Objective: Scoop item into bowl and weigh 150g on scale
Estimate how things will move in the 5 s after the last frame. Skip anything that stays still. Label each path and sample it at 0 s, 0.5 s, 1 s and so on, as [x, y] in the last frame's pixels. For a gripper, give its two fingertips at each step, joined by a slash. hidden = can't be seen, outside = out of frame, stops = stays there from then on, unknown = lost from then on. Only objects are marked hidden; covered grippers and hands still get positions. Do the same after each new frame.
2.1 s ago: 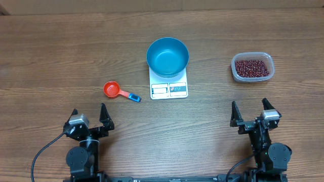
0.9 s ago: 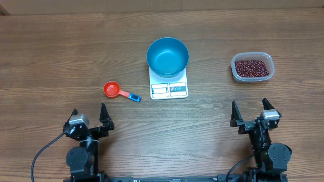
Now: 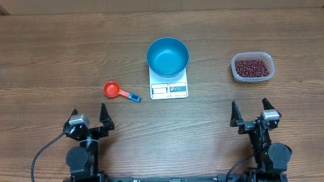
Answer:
robot's left gripper: [77, 110]/[103, 104] [77, 110]/[103, 104] [70, 112]/[96, 104] [85, 108]/[108, 105] [77, 112]/[103, 108] [64, 110]/[93, 99] [81, 105]/[106, 93] [82, 113]/[100, 94] [84, 120]/[96, 99] [89, 118]/[99, 99] [97, 110]/[103, 97]

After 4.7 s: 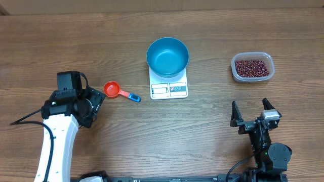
red measuring scoop with blue handle tip: [120, 92] [120, 92] [120, 92] [120, 92] [120, 92] [121, 92] [119, 92] [118, 98] [120, 102] [123, 102] [126, 102]
robot's left gripper: [91, 116]/[100, 97] [98, 106]/[104, 94] [103, 96]/[109, 85] [104, 94]/[110, 84] [107, 98]/[111, 91] [110, 95]/[110, 94] [107, 99]/[107, 99] [105, 99]/[105, 99] [110, 104]/[110, 104] [115, 104]/[115, 104] [116, 105]/[116, 105]
robot's right gripper: [235, 102]/[263, 99] [235, 102]/[263, 99] [235, 102]/[263, 99] [235, 102]/[263, 99] [235, 102]/[263, 99] [235, 102]/[263, 99] [235, 102]/[263, 99] [233, 103]/[260, 98] [219, 112]/[226, 109] [215, 116]/[223, 110] [216, 107]/[227, 106]

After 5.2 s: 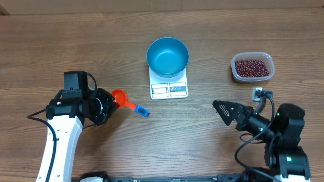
red measuring scoop with blue handle tip: [128, 103] [133, 103] [135, 104] [135, 104] [136, 104] [138, 104] [142, 105] [146, 107] [150, 109] stops
robot's left gripper: [117, 105]/[118, 105] [124, 106]/[125, 106] [124, 106]/[125, 106] [124, 106]/[125, 106] [124, 106]/[125, 106] [128, 109]/[128, 109] [136, 113]/[136, 113] stops
robot's right gripper: [214, 103]/[225, 104] [192, 110]/[200, 110] [164, 119]/[176, 120] [158, 118]/[171, 117] [153, 111]/[164, 114] [154, 104]/[163, 107] [149, 109]/[157, 110] [151, 110]/[155, 111] [153, 110]/[154, 110] stops

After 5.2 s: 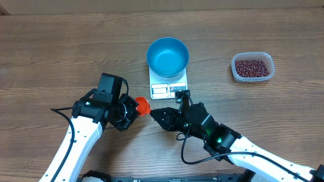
red measuring scoop with blue handle tip: [151, 110] [150, 111] [150, 112] [149, 114] [150, 112] [150, 111] [170, 111] [196, 111] [217, 105] [223, 105] [224, 105]
robot's left gripper: [138, 114]/[139, 114] [138, 114]/[138, 114] [137, 116]/[138, 116] [137, 116]/[137, 116] [137, 114]/[137, 114] [137, 114]/[137, 114] [132, 122]/[138, 112] [134, 114]/[134, 114] [166, 93]/[166, 93] [177, 89]/[177, 89] [172, 88]/[173, 88]
robot's right gripper: [153, 112]/[154, 112] [151, 113]/[155, 113] [152, 113]/[155, 113] [152, 113]/[154, 113] [151, 115]/[153, 115] [152, 115]/[152, 115] [156, 114]/[156, 114] [198, 115]/[198, 115] [221, 111]/[221, 111] [224, 111]/[224, 111] [224, 111]/[225, 111]

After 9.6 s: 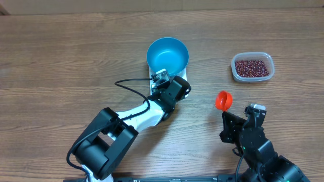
red measuring scoop with blue handle tip: [225, 108] [225, 108] [224, 107] [229, 99] [234, 91] [233, 90] [228, 99] [224, 109] [224, 108] [230, 113] [226, 110]
robot's left gripper: [172, 87]/[172, 87] [172, 87]/[172, 87] [172, 85]/[172, 85] [162, 96]/[163, 95] [128, 86]/[158, 90] [120, 86]/[149, 97] [102, 76]/[130, 95] [121, 81]/[140, 102] stops
robot's right gripper: [225, 114]/[225, 114] [225, 114]/[225, 114] [225, 113]/[225, 113] [229, 109]/[229, 110] [234, 99]/[234, 99] [232, 93]/[232, 93] [225, 100]/[225, 100] [227, 115]/[227, 115] [226, 114]/[227, 114] [231, 111]/[233, 111] [230, 106]/[230, 106]

